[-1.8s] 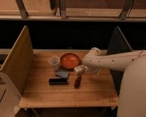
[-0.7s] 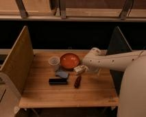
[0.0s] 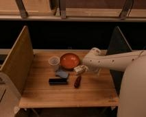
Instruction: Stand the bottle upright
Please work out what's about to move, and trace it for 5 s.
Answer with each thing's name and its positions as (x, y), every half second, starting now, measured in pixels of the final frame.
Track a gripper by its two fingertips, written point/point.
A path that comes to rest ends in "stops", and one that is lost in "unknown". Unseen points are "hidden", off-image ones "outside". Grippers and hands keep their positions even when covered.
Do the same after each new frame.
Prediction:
robot's right gripper: (87, 72)/(99, 76) (87, 72)/(99, 76) (87, 72)/(99, 76) (87, 72)/(99, 76) (84, 63)/(96, 66) (87, 58)/(98, 61) (87, 58)/(97, 62) (84, 61)/(94, 64) (84, 63)/(94, 66) (88, 65)/(91, 66) (89, 65)/(90, 65)

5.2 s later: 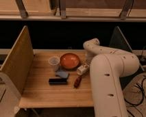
white labeled bottle: (84, 69) (85, 66) (85, 64) (84, 62) (86, 61) (88, 62) (87, 62) (87, 65) (86, 62) (83, 62) (84, 64)
robot's right gripper: (89, 64)/(90, 64) (90, 60)/(91, 60) (89, 54)/(89, 55) (86, 51)/(87, 51) (87, 51)/(88, 51) (88, 51)/(89, 51) (85, 53)/(86, 52) (85, 54)/(85, 54) (85, 51)/(86, 51) (80, 52)/(81, 52) (80, 53)/(81, 53)

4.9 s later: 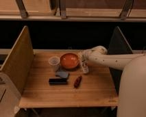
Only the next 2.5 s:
white labeled bottle: (84, 65) (84, 61) (84, 58) (84, 56) (85, 57) (85, 58)
robot's right gripper: (79, 54)/(80, 54) (82, 51)/(83, 50) (82, 50)/(82, 49) (82, 46)/(82, 46) (83, 46)/(83, 46) (84, 49)/(85, 49)

